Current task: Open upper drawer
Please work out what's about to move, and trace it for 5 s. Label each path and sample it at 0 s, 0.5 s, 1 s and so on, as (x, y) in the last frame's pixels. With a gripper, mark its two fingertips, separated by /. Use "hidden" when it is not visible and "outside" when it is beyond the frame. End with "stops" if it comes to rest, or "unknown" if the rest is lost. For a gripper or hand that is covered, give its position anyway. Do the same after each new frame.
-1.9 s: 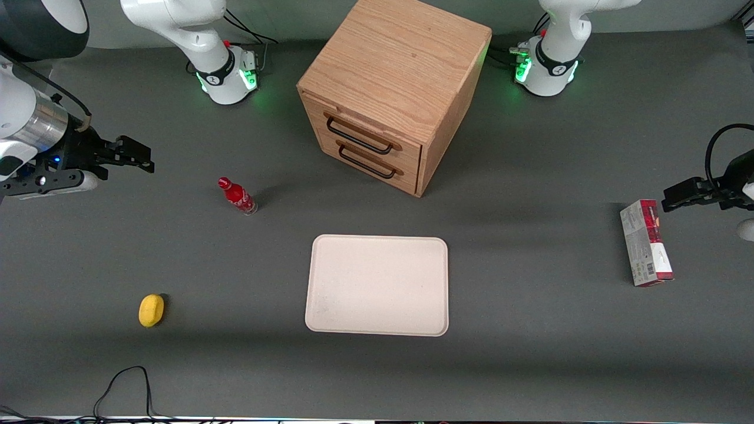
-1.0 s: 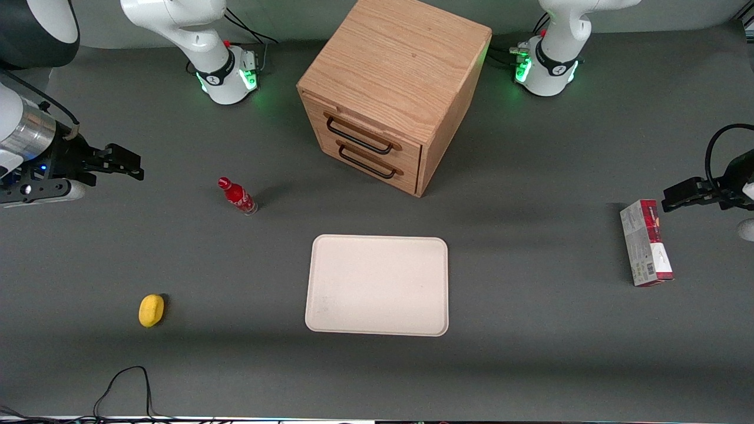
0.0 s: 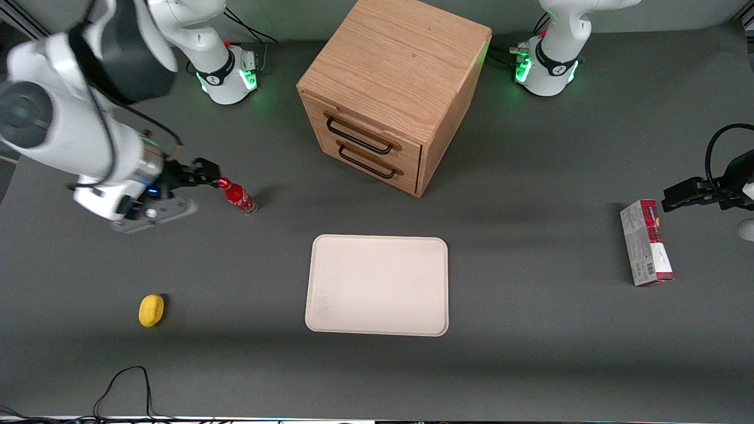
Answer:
gripper: (175, 198)/(216, 184) (239, 192)/(273, 167) (285, 183)/(303, 148) (297, 187)/(310, 151) (305, 182)/(316, 146) (316, 176)/(326, 140) (329, 169)/(338, 132) (335, 171)/(344, 135) (344, 176)/(353, 140) (345, 180)/(354, 145) (341, 187)/(351, 153)

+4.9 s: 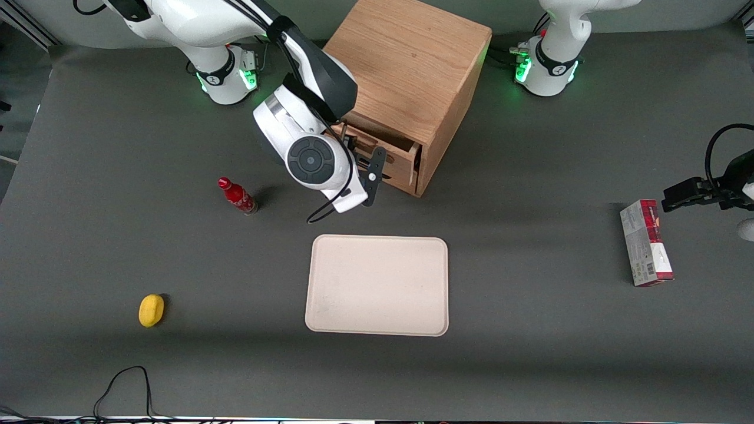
upper wooden drawer with black handle: (377, 106) (372, 114) (368, 122) (363, 130) (359, 136) (356, 142) (350, 151) (346, 159) (341, 166) (339, 171) (338, 172)
gripper: (342, 186)/(351, 151) (338, 195)/(348, 160) (331, 205)/(342, 171) (323, 212)/(335, 178) (312, 222)/(326, 188) (309, 226)/(324, 192) (301, 237)/(317, 203) (294, 245)/(311, 211) (286, 256)/(304, 222) (264, 270)/(285, 235) (214, 262)/(244, 229)

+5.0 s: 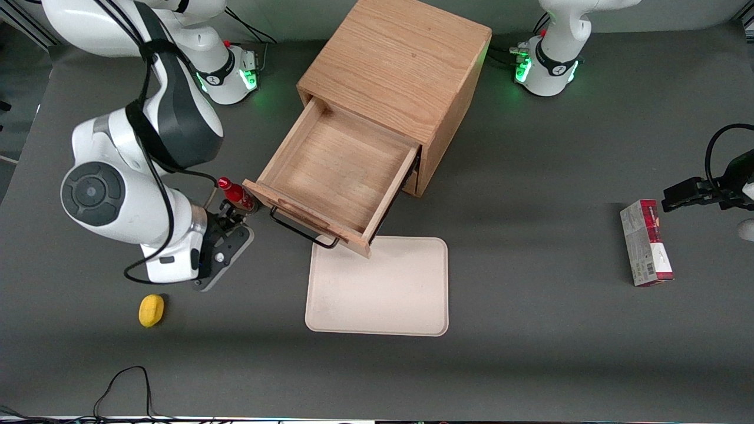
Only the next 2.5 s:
gripper: (214, 262)/(243, 228) (158, 206)/(196, 182) (119, 173)/(160, 158) (114, 177)/(155, 167) stops

